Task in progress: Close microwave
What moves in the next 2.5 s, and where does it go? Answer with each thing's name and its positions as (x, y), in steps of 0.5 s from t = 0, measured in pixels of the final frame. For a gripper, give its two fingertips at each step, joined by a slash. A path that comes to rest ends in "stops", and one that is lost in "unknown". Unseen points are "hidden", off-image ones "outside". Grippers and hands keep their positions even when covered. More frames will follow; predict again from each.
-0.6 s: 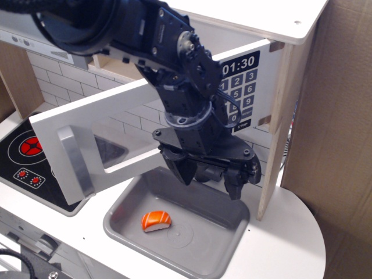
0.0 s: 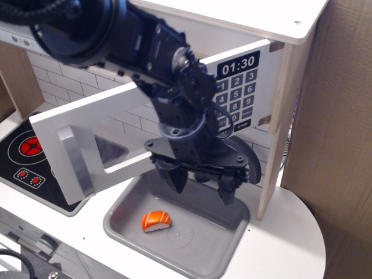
white microwave door: (159, 119) (158, 116) (159, 94) (167, 73) (176, 61) (180, 58)
black robot gripper: (179, 192)/(227, 204) (155, 172)/(202, 183) (139, 143)/(178, 154) (133, 115)/(165, 128) (133, 90)/(163, 104) (134, 82)/(162, 96)

